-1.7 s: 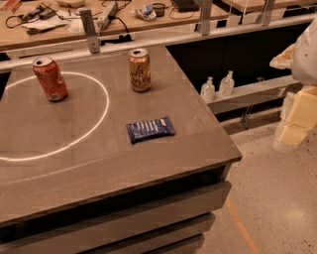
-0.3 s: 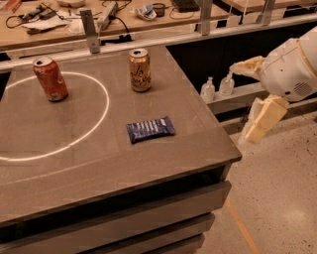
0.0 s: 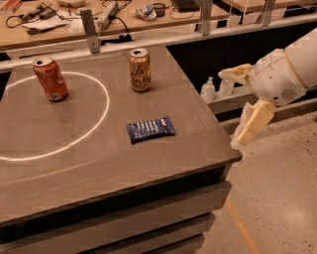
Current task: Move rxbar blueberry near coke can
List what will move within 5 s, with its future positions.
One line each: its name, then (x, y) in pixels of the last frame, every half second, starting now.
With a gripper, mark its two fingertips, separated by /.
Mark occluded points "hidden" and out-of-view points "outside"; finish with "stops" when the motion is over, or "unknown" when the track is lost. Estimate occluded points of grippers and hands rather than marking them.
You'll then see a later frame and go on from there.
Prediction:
robot gripper with yellow fingers: (219, 74)/(234, 146) (212, 78)/(230, 148) (203, 77)/(220, 146) (190, 76)/(206, 143) (173, 78)/(192, 140) (159, 83)/(178, 142) (153, 86)/(171, 144) (150, 89)/(167, 147) (151, 91)/(167, 148) (149, 99)/(162, 148) (148, 109)/(158, 146)

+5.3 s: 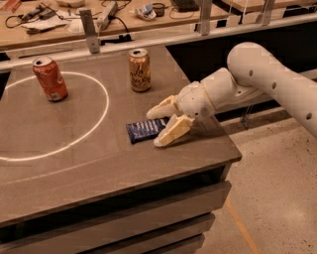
blue rxbar snack bar: (151, 129) (150, 130) (141, 123) (129, 112) (117, 102) (103, 99) (91, 100) (86, 98) (81, 98) (77, 97) (76, 98)
robot gripper with yellow fingers: (148, 115)/(156, 143) (148, 117)/(153, 138) (140, 111)/(143, 129) (130, 101)/(129, 118) (119, 90)/(114, 107) (105, 87)/(99, 103) (93, 88)/(86, 104) (89, 87)/(82, 103) (84, 86)/(77, 102) (79, 85)/(72, 101) (90, 80)/(79, 106)

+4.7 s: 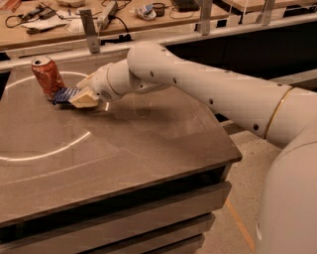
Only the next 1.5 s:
blue rxbar snack bar: (75, 97) (77, 99) (78, 101) (79, 102)
robot gripper with yellow fingers: (78, 85)/(70, 101) (96, 78)/(83, 109) (113, 71)/(96, 117) (125, 66)/(105, 122)

